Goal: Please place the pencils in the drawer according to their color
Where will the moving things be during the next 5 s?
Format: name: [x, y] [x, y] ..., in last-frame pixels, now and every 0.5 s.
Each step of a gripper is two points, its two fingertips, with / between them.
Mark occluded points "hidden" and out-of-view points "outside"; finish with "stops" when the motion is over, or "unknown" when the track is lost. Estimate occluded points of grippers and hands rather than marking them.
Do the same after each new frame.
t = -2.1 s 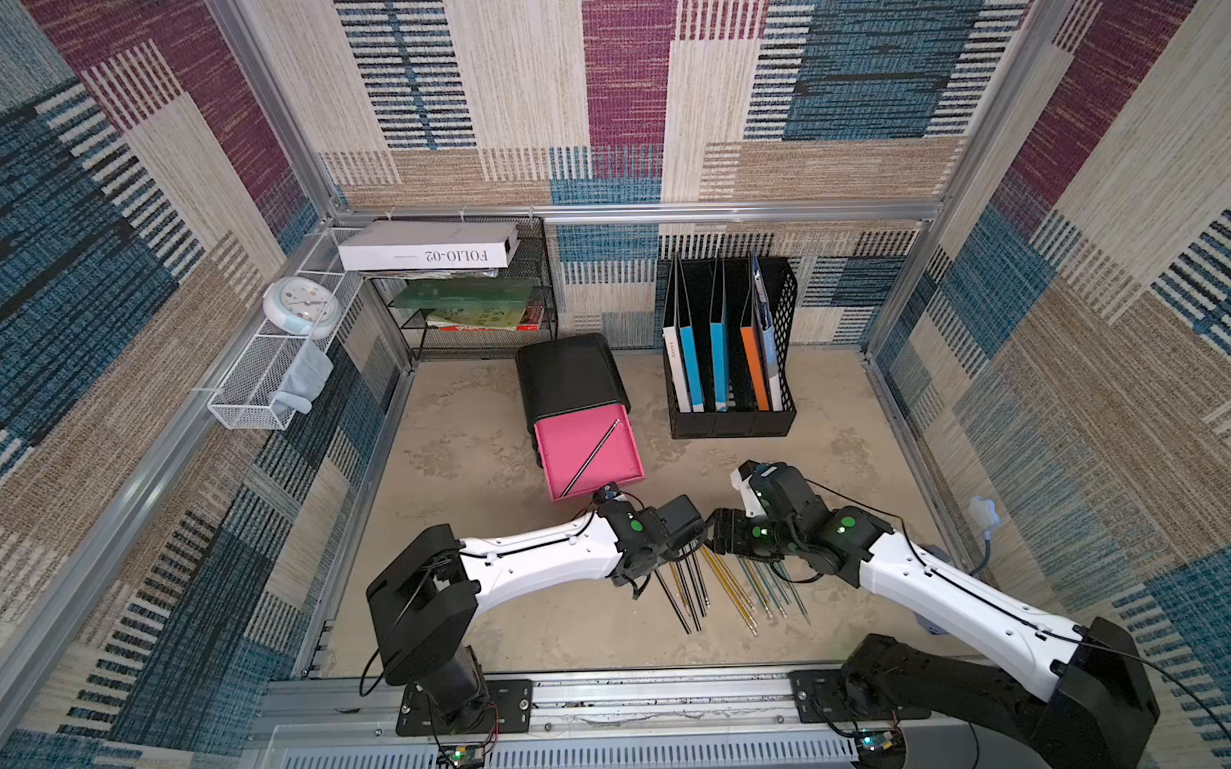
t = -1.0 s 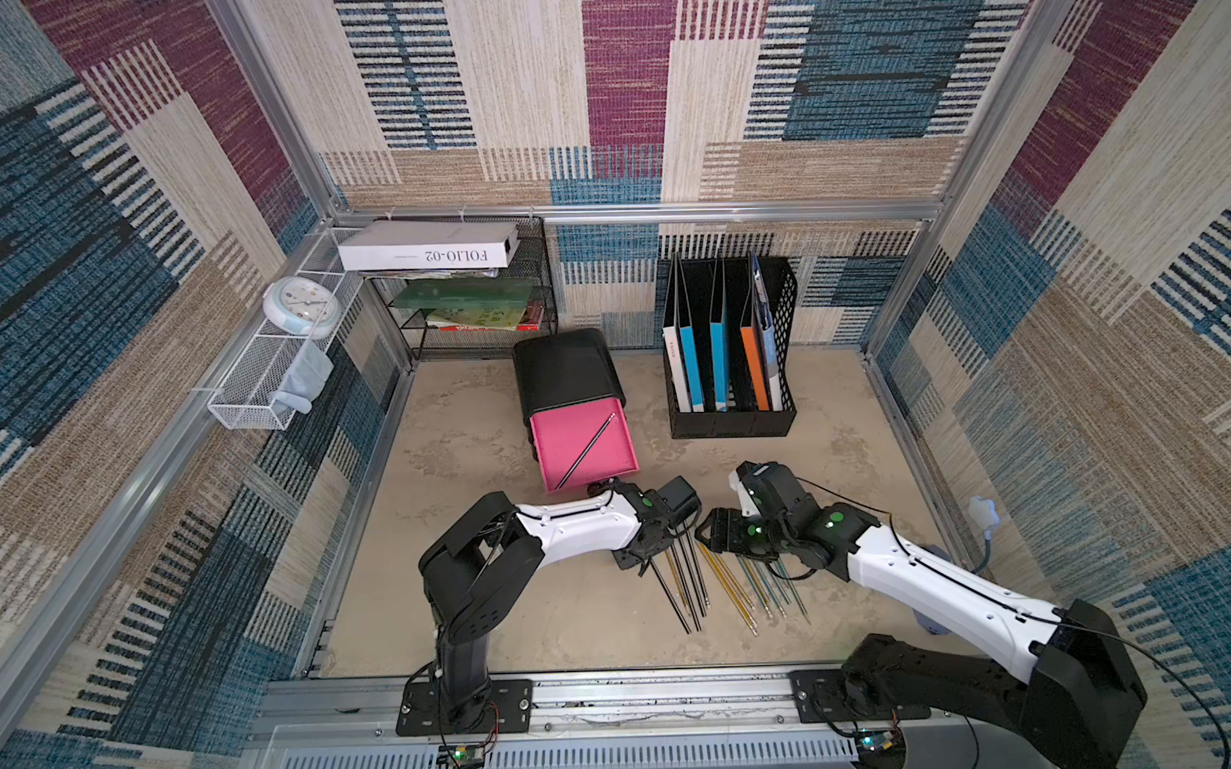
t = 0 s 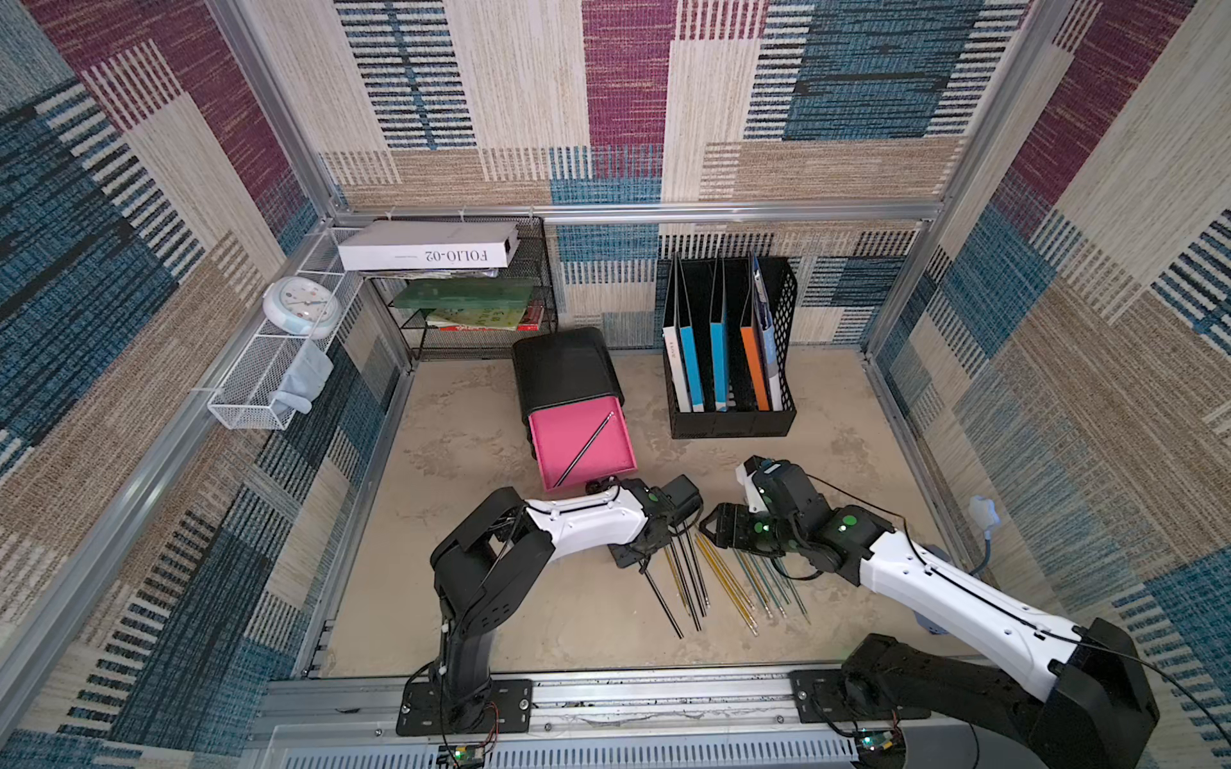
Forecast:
black pencil: [656, 590] [663, 593] [662, 594] [634, 569] [603, 510] [572, 452] [572, 425] [575, 436] [579, 448] stops
robot's left gripper: [632, 549]/[635, 547] [644, 552]/[646, 551] [645, 548]/[648, 547] [624, 504]/[627, 504] [585, 423]/[588, 423] [586, 378]/[588, 378] [596, 368]/[598, 370] [597, 384]/[600, 385] [593, 399]/[604, 405] [590, 381]/[611, 390] [588, 415]/[616, 418]
robot's right gripper: [701, 527]/[732, 534] [700, 525]/[731, 532] [700, 524]/[731, 531] [694, 517]/[725, 525] [686, 509]/[715, 519] [679, 508]/[708, 518] [689, 505]/[717, 517] [700, 502]/[728, 517] stops

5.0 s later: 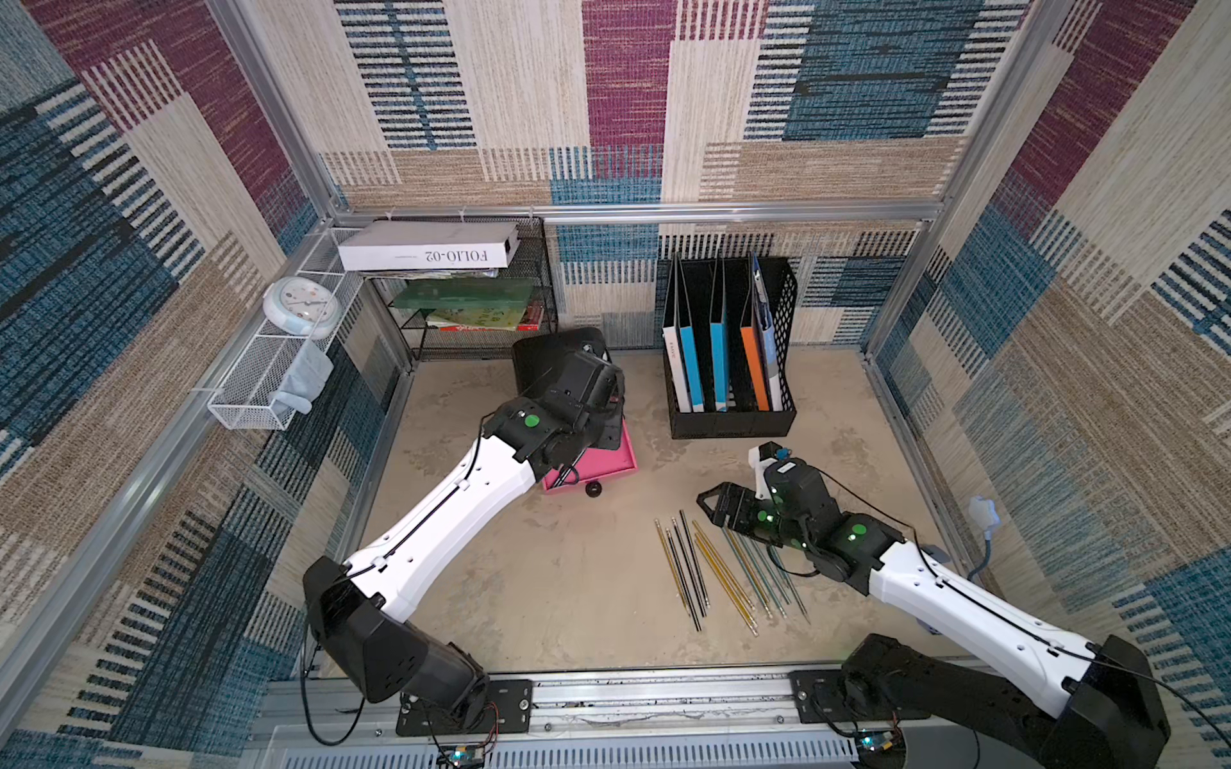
robot's left gripper: [588, 415]/[616, 418] [609, 504]/[638, 496] [633, 534]/[661, 522] [659, 519]/[687, 508] [673, 505]/[700, 498] [677, 513]/[701, 508] [682, 537]/[705, 533] [672, 541]/[689, 537] [666, 531]/[680, 528] stops
robot's right gripper: [699, 498]/[732, 511] [697, 511]/[731, 521] [701, 521]/[736, 532] [709, 528]/[745, 539] [717, 536]/[753, 550] [723, 550]/[758, 566] [729, 559]/[763, 576] stops

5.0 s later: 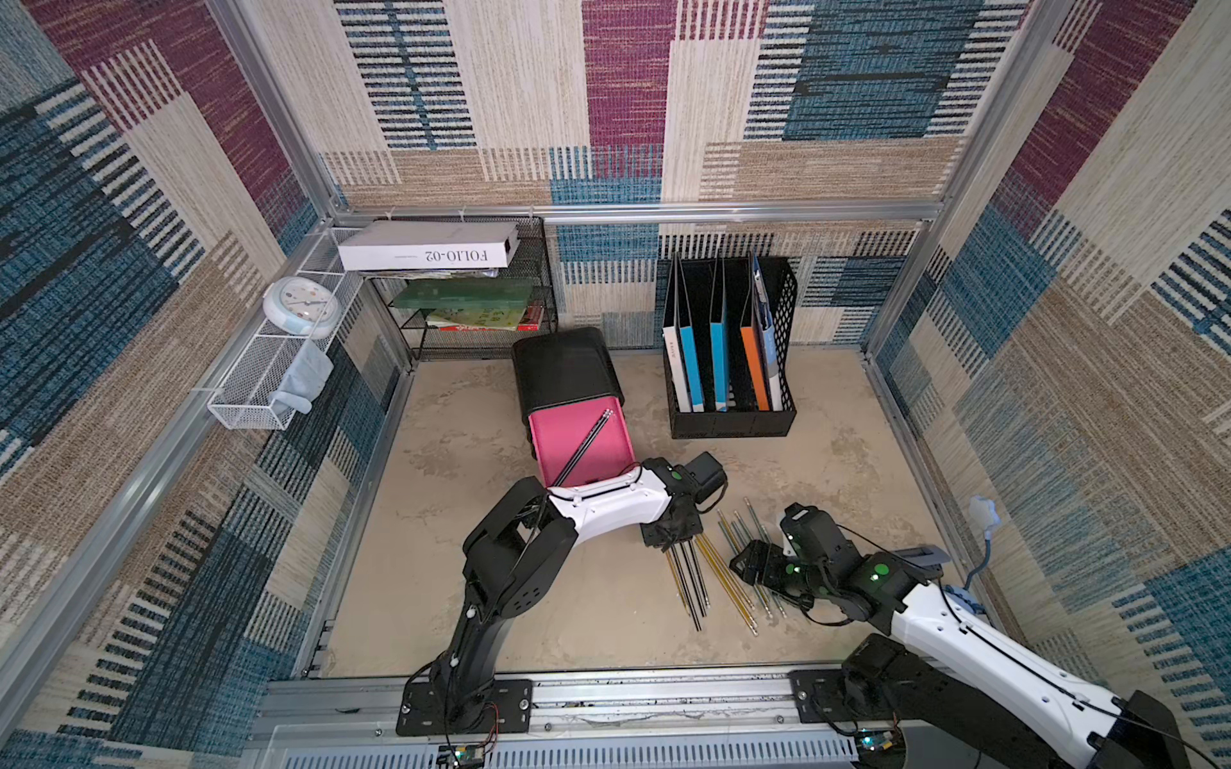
black pencil: [683, 579] [683, 579] [681, 579] [684, 575] [677, 547] [628, 484] [594, 439] [585, 444] stops
robot's left gripper: [666, 537]/[676, 534] [668, 543]/[675, 541] [669, 543]/[673, 543] [676, 540]/[680, 540] [678, 522]/[682, 521] [636, 446]/[640, 446] [609, 382]/[612, 383] [600, 385]/[603, 387] [598, 406]/[601, 408] [591, 399]/[608, 409] [594, 389]/[619, 395]
robot's right gripper: [731, 565]/[767, 583] [732, 565]/[768, 582] [732, 564]/[768, 582] [732, 564]/[768, 581] [732, 564]/[767, 582] [723, 553]/[758, 570] [718, 541]/[750, 559] stops

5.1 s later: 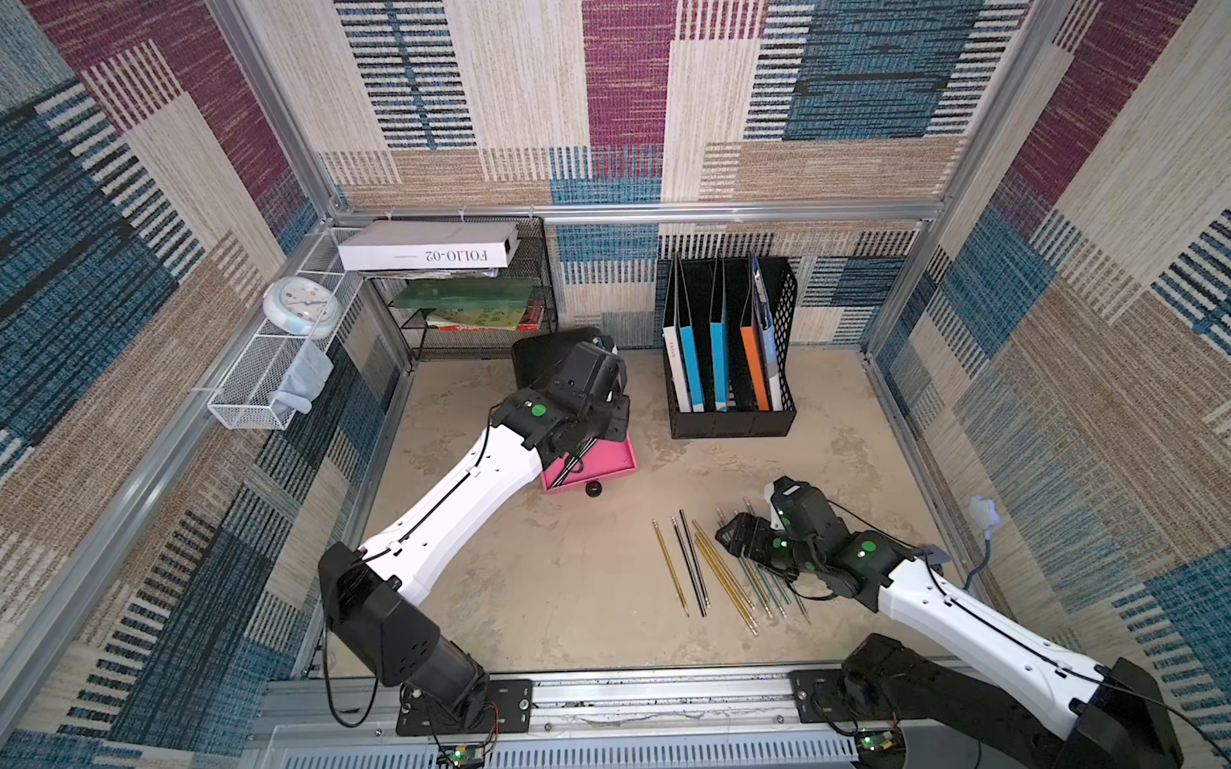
black pencil: [689, 569] [689, 569] [689, 569] [689, 569] [689, 569] [689, 569] [687, 569] [684, 568] [688, 554] [677, 532] [610, 458]
robot's left gripper: [599, 409]/[625, 413] [651, 524]/[678, 519] [677, 543]/[700, 536] [675, 549]/[693, 543] [671, 550]/[684, 545] [672, 550]/[685, 546] [674, 550]/[682, 548] [674, 550]/[678, 549] [684, 535]/[688, 534] [674, 505]/[678, 505] [618, 429]/[622, 430]
robot's right gripper: [717, 536]/[751, 553] [720, 544]/[754, 560] [731, 562]/[766, 578] [733, 566]/[768, 583] [732, 566]/[767, 583] [730, 561]/[768, 580] [729, 559]/[769, 580] [729, 556]/[768, 577] [729, 556]/[768, 577] [728, 554]/[767, 576] [722, 537]/[756, 560]

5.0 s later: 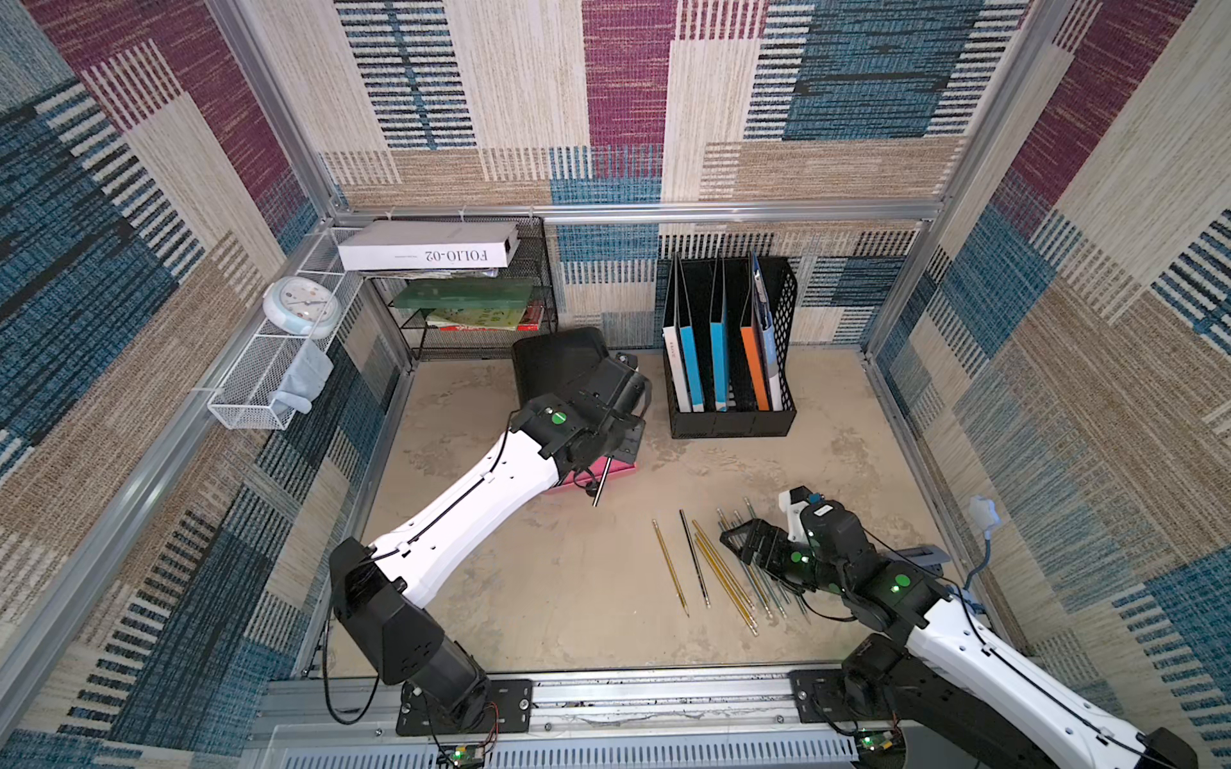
black pencil: [610, 458] [583, 448] stops
robot's left gripper: [618, 429]/[622, 431] [601, 402]/[604, 405] [597, 411]/[600, 413] [586, 425]/[593, 431] [582, 410]/[599, 420] [592, 435]/[616, 438] [660, 534]/[685, 530] [689, 560]/[713, 555] [687, 566]/[706, 561] stops
robot's right gripper: [722, 537]/[756, 560] [721, 524]/[750, 549] [723, 523]/[752, 550] [725, 523]/[752, 550] [726, 524]/[753, 550] [723, 523]/[754, 546] [723, 537]/[758, 560] [736, 551]/[775, 574] [746, 563]/[784, 590] stops

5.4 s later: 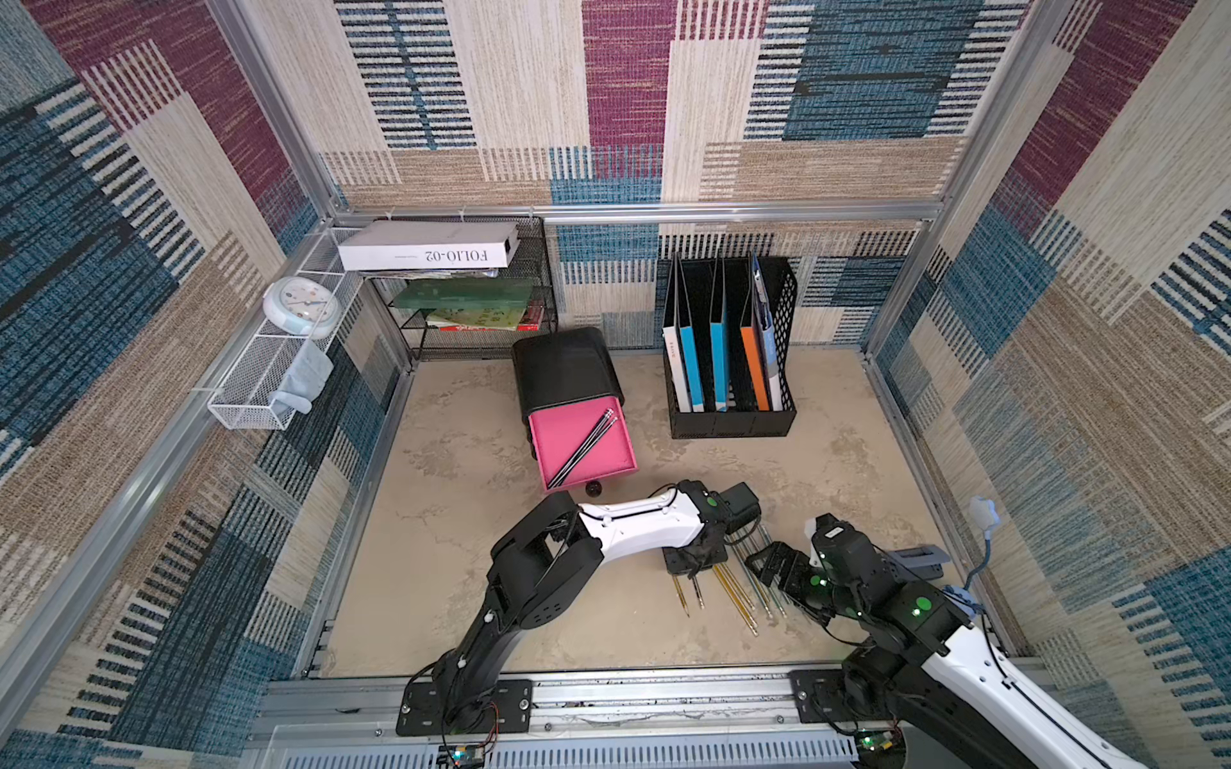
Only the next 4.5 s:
black pencil: [690, 559] [694, 556] [696, 531] [642, 483] [594, 456] [580, 452] stops
robot's left gripper: [688, 565]/[692, 564] [692, 560]/[696, 559] [695, 532]/[700, 531] [645, 476]/[650, 478] [595, 424]/[599, 427] [585, 423]/[589, 425] [576, 444]/[579, 446] [569, 443]/[583, 453] [569, 407]/[594, 417] [508, 389]/[538, 383]
robot's right gripper: [747, 562]/[785, 590] [747, 562]/[785, 590] [746, 562]/[784, 590] [735, 549]/[769, 575] [728, 539]/[758, 566] [728, 538]/[758, 566] [729, 538]/[758, 566] [728, 536]/[757, 564] [723, 525]/[750, 552] [689, 490]/[709, 518]

